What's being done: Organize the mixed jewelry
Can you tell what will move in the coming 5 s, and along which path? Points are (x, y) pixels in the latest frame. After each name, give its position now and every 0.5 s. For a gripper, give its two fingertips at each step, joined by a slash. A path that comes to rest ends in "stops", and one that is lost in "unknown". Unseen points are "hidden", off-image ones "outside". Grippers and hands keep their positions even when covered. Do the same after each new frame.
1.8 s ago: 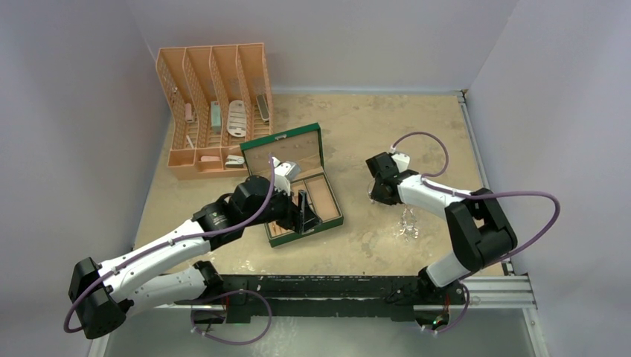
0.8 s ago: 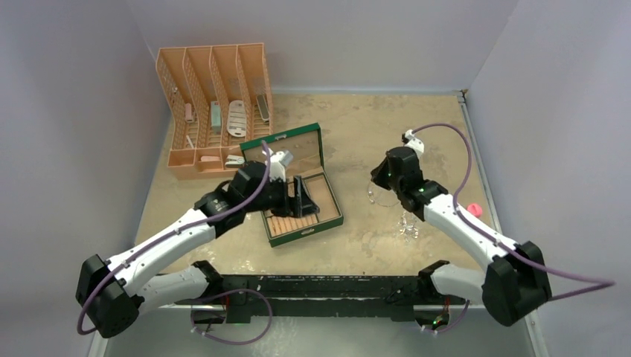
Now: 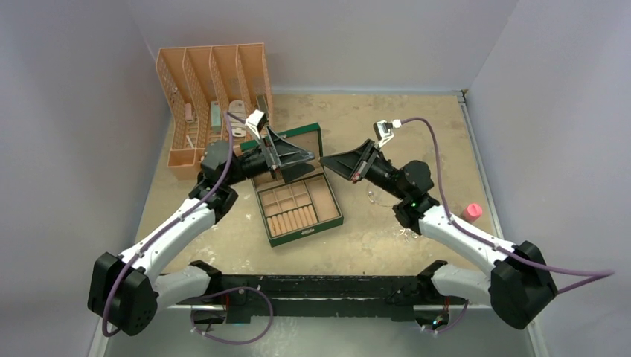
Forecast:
small gold ring: (319, 160) (315, 164) (313, 166) (316, 170) (317, 170) (316, 168) (312, 165) (312, 165) (312, 166) (312, 170) (301, 190)
robot's left gripper: (314, 165)/(314, 155) (314, 168)/(308, 157) (316, 169)/(311, 160) (316, 167)/(313, 162) (314, 166)/(314, 165) (310, 165)/(310, 164) (311, 164)/(311, 164) (311, 164)/(311, 163) (311, 164)/(311, 164) (311, 165)/(311, 163) (272, 184)/(285, 177)
robot's right gripper: (320, 158)/(320, 158) (316, 162)/(316, 162) (315, 163)/(315, 163) (317, 167)/(317, 167) (319, 170)/(319, 170) (324, 168)/(320, 170) (313, 164)/(313, 165) (314, 163)/(313, 164) (315, 166)/(315, 166) (314, 168)/(314, 168) (307, 179)/(307, 179)

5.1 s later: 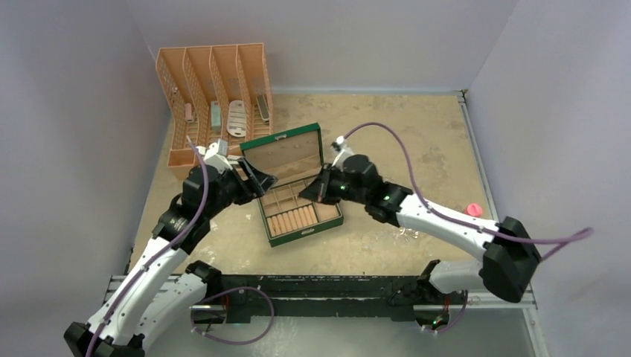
small gold ring: (298, 195) hidden hidden hidden hidden hidden hidden (286, 224) stops
robot's left gripper: (260, 184)/(275, 178) (241, 181)/(260, 177) (230, 182)/(250, 177) (231, 183)/(250, 178) (231, 183)/(251, 178) (231, 183)/(251, 178) (232, 183)/(251, 178) (237, 181)/(256, 178) stops
robot's right gripper: (300, 194)/(300, 194) (287, 216)/(287, 216) (286, 219)/(286, 219) (284, 221)/(284, 221) (284, 221)/(284, 221) (284, 222)/(284, 221) (277, 219)/(289, 216) (308, 191)/(321, 194) (379, 183)/(388, 190) (385, 197)/(389, 202) (376, 188)/(379, 191)

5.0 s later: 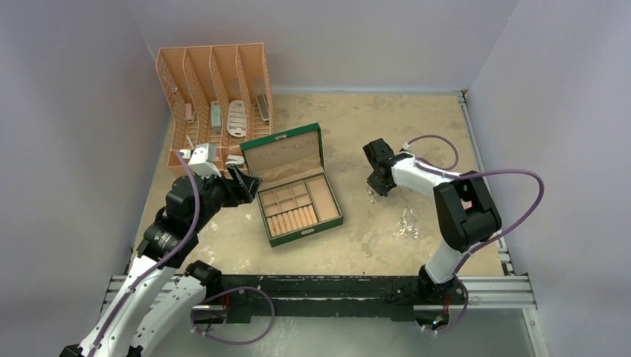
thin silver hoop bangle: (385, 191) (374, 197) (368, 203) (369, 203) (369, 203) (369, 203) (367, 203) (364, 202) stops
robot's right gripper: (375, 187)/(378, 190) (359, 201)/(360, 202) (358, 199)/(373, 209) (347, 200)/(361, 218) (352, 205)/(363, 222) (358, 207)/(367, 223) (361, 212)/(365, 217) (363, 206)/(374, 215) (358, 209)/(369, 219) (359, 212)/(363, 217) (362, 214)/(364, 216)

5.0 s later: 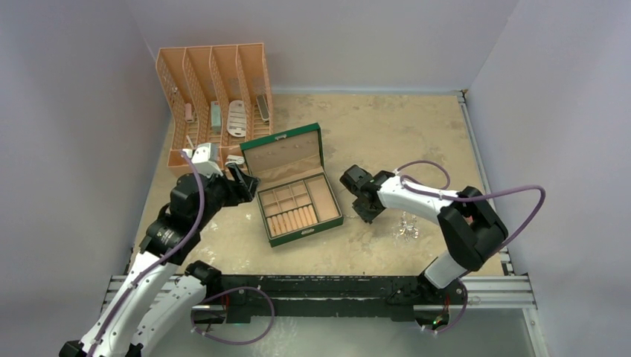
thin silver hoop bangle: (362, 203) (365, 194) (366, 167) (352, 160) (342, 159) (330, 158) (314, 159) (306, 169) (302, 171) (288, 171) (269, 170)
robot's left gripper: (239, 181)/(259, 179) (263, 185)/(280, 184) (294, 182)/(306, 179) (323, 165)/(336, 166) (328, 155)/(330, 155) (321, 151)/(322, 151) (307, 149)/(308, 150) (299, 160)/(299, 161) (294, 163)/(299, 167) (257, 157)/(277, 162) (236, 158)/(257, 158)
robot's right gripper: (362, 213)/(364, 216) (372, 200)/(374, 203) (373, 181)/(375, 183) (358, 173)/(359, 176) (351, 172)/(353, 175) (340, 166)/(355, 176) (323, 154)/(336, 152) (318, 155)/(326, 151) (317, 164)/(317, 164) (306, 170)/(306, 170) (281, 161)/(281, 161)

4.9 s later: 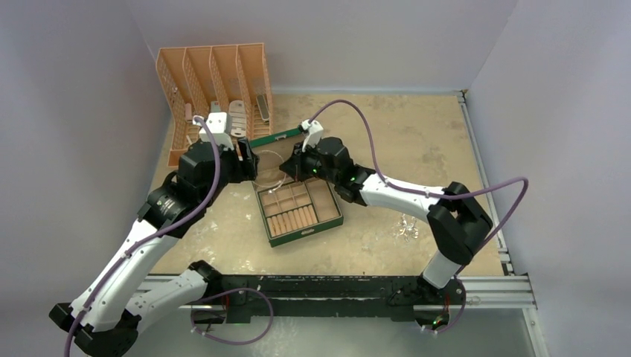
thin silver hoop bangle: (268, 171) (271, 165) (273, 160) (273, 163) (274, 162) (274, 162) (274, 162) (273, 161) (273, 161) (276, 162) (279, 162)
robot's left gripper: (235, 156)/(257, 156) (236, 159)/(257, 159) (236, 160)/(258, 161) (237, 161)/(259, 161) (238, 162)/(259, 162) (240, 162)/(261, 163) (251, 163)/(271, 165) (256, 162)/(276, 165) (258, 163)/(278, 166) (261, 163)/(280, 167) (281, 164)/(291, 168)
robot's right gripper: (282, 165)/(282, 165) (283, 157)/(283, 157) (285, 156)/(285, 156) (288, 162)/(288, 162) (287, 161)/(287, 161) (283, 162)/(294, 163) (299, 159)/(307, 164) (294, 160)/(303, 169) (292, 162)/(299, 169) (293, 164)/(299, 172) (295, 171)/(295, 171)

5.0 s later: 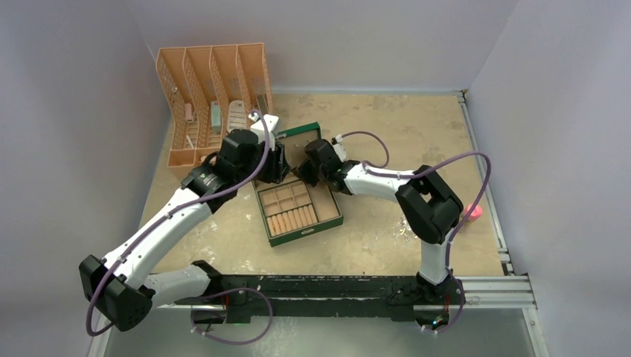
robot's left gripper: (280, 165)/(290, 168) (285, 162)/(292, 163) (278, 162)/(285, 164) (276, 161)/(283, 162) (276, 161)/(284, 162) (276, 161)/(284, 163) (277, 161)/(284, 163) (274, 162)/(282, 164) (270, 166)/(279, 169) (268, 167)/(273, 169) (269, 170)/(272, 171)
robot's right gripper: (295, 170)/(295, 170) (295, 174)/(295, 174) (295, 174)/(295, 174) (286, 167)/(290, 171) (291, 166)/(296, 173) (294, 159)/(299, 166) (288, 159)/(293, 166) (282, 165)/(285, 169) (280, 171)/(280, 171) stops

